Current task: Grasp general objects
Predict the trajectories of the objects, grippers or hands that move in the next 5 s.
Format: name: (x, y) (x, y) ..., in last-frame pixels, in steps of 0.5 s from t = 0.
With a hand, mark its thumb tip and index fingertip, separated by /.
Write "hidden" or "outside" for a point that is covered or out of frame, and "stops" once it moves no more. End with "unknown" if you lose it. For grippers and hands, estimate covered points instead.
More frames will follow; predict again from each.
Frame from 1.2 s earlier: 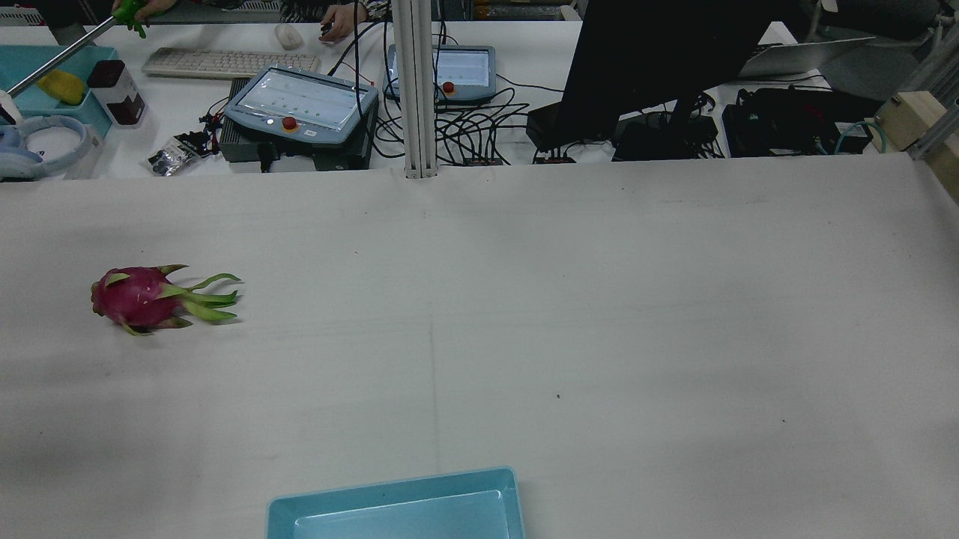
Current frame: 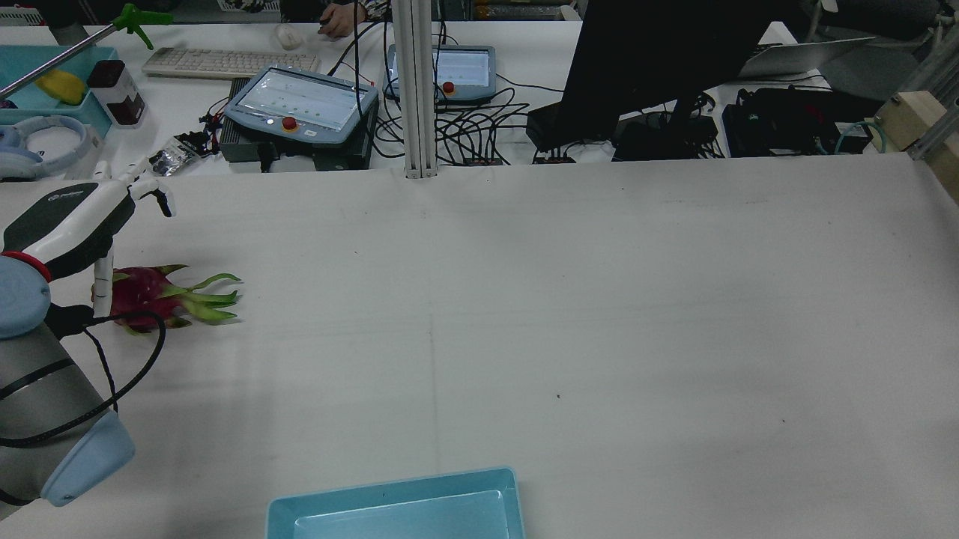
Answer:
pink dragon fruit: (150, 298) (150, 298) (150, 298) (146, 299) (142, 299) (137, 299) (133, 300) (129, 302) (144, 291) (221, 278) (339, 356)
five-fingered robot hand: (102, 319)/(169, 216) (118, 345)/(181, 254) (122, 354)/(183, 267) (118, 359)/(179, 272) (112, 362)/(172, 274) (107, 363)/(165, 276) (102, 360)/(158, 281) (95, 354)/(153, 286) (103, 344)/(166, 275) (159, 330)/(247, 259) (253, 402)/(370, 336)

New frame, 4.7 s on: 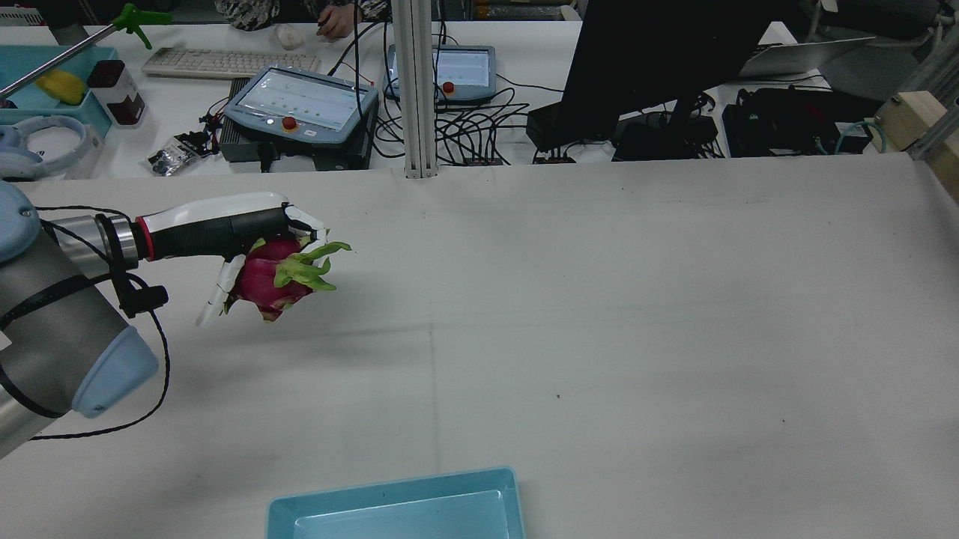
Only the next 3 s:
pink dragon fruit: (276, 275) (390, 421) (453, 511) (456, 535) (430, 536) (404, 537) (382, 537)
five-fingered robot hand: (201, 325)/(307, 252) (295, 464)/(422, 404) (350, 538)/(489, 500) (367, 538)/(493, 526) (348, 533)/(482, 501) (329, 528)/(471, 476) (313, 524)/(462, 455)

